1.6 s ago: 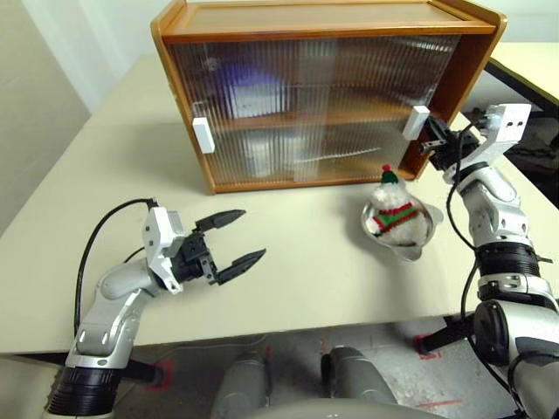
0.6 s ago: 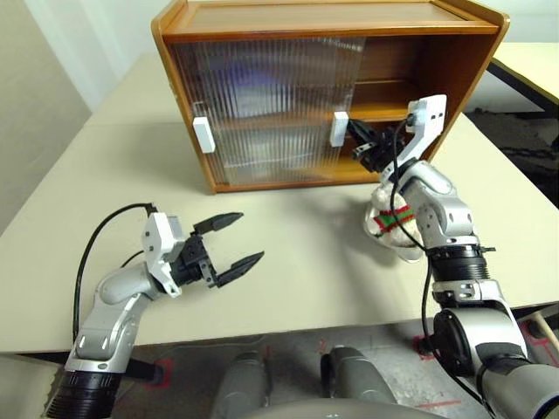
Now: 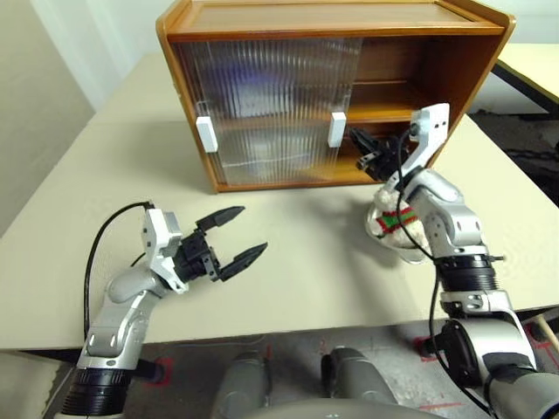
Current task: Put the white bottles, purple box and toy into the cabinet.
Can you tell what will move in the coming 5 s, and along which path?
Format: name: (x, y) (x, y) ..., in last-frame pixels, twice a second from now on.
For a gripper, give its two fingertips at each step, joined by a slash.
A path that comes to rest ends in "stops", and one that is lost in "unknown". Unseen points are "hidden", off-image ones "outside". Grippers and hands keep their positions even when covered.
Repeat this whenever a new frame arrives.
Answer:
ribbed glass sliding door with white handle: (278, 108) (283, 108) (289, 108) (292, 108) stops
white plush snowman toy: (399, 215) (402, 215) (404, 215) (406, 216) (416, 210) (428, 151) (423, 105) (424, 92) (425, 79) (409, 78) (398, 76)
steel bowl with two handles: (403, 228) (406, 229) (408, 230) (411, 228) (418, 230) stops
left gripper: (245, 207)/(267, 244) (236, 188)/(261, 221) (227, 168)/(256, 198) (224, 164)/(254, 191) (224, 167)/(252, 194) (224, 167)/(252, 194) (225, 167)/(253, 194) (227, 165)/(256, 192) (229, 163)/(259, 190) (233, 169)/(262, 196) (239, 173)/(266, 203)
right gripper: (349, 131)/(353, 128) (372, 171)/(381, 162) (394, 210)/(410, 195) (397, 220)/(417, 206) (400, 207)/(419, 198) (417, 149)/(430, 145) (418, 98)/(430, 94) (422, 85)/(435, 82) (427, 72)/(440, 71) (412, 82)/(446, 74) (426, 120)/(459, 106)

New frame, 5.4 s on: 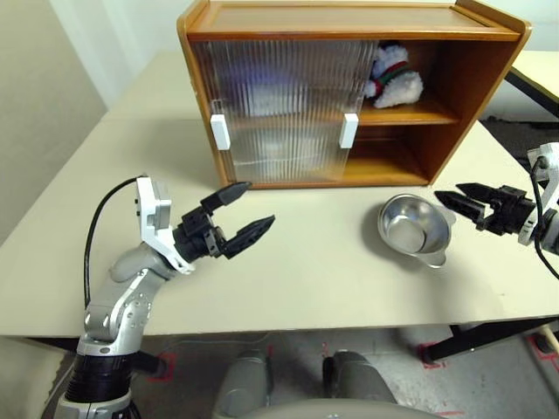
ribbed glass sliding door with white handle: (294, 108) (294, 108) (294, 108) (300, 111) (293, 110) (287, 109) (278, 108) stops
white plush snowman toy: (394, 78) (397, 77) (397, 77) (403, 81) (397, 79) (389, 77) (380, 75) stops
steel bowl with two handles: (415, 227) (417, 228) (416, 227) (406, 226) (390, 214) (392, 182) (380, 164) (374, 159) (369, 155) stops
right gripper: (434, 193)/(456, 185) (440, 210)/(445, 209) (436, 204)/(439, 203) (433, 195)/(436, 194) (421, 185)/(425, 182) (427, 168)/(432, 164) (419, 158)/(424, 154) (408, 155)/(414, 151) (398, 152)/(404, 148) (393, 152)/(398, 148) (390, 145)/(396, 150)

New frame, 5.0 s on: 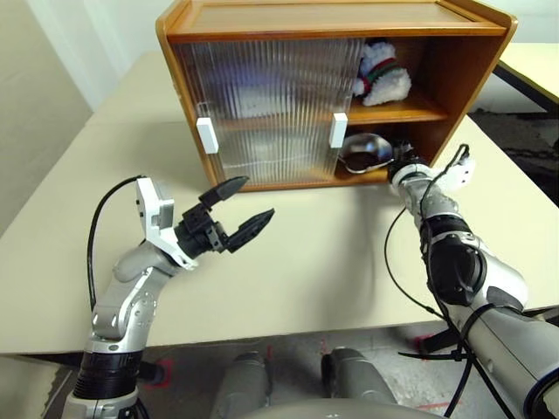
ribbed glass sliding door with white handle: (278, 108) (280, 108) (280, 108) (286, 108) (289, 108) (293, 108) (310, 108) (340, 107) (369, 107) (391, 107) (408, 107)
white plush snowman toy: (382, 75) (384, 75) (384, 75) (390, 77) stops
left gripper: (249, 177)/(274, 209) (248, 178)/(275, 210) (251, 180)/(277, 211) (249, 180)/(275, 211) (250, 178)/(277, 210) (252, 178)/(279, 210) (254, 181)/(280, 211) (255, 180)/(281, 211) (256, 179)/(281, 212) (257, 182)/(283, 213) (259, 183)/(285, 216)
right gripper: (390, 145)/(396, 150) (383, 155)/(388, 162) (367, 187)/(369, 193) (307, 139)/(311, 139) (316, 131)/(320, 130) (329, 124)/(332, 123) (347, 123)/(351, 121) (379, 126)/(383, 124) (410, 127)/(414, 125) (433, 127)/(437, 125) (451, 127)/(455, 125)

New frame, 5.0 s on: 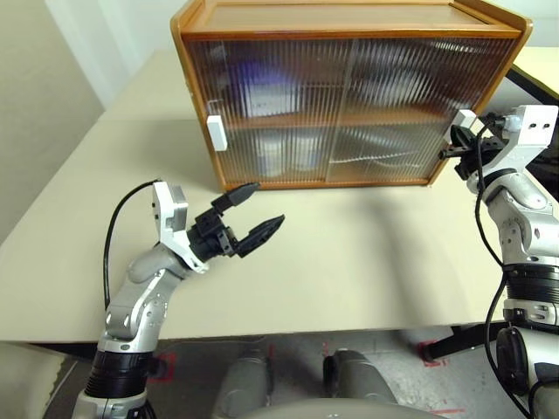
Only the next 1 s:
left gripper: (259, 183)/(285, 216) (210, 175)/(240, 199) (123, 197)/(165, 200)
right gripper: (451, 127)/(455, 125) (408, 178)/(420, 173) (467, 202)/(491, 200)

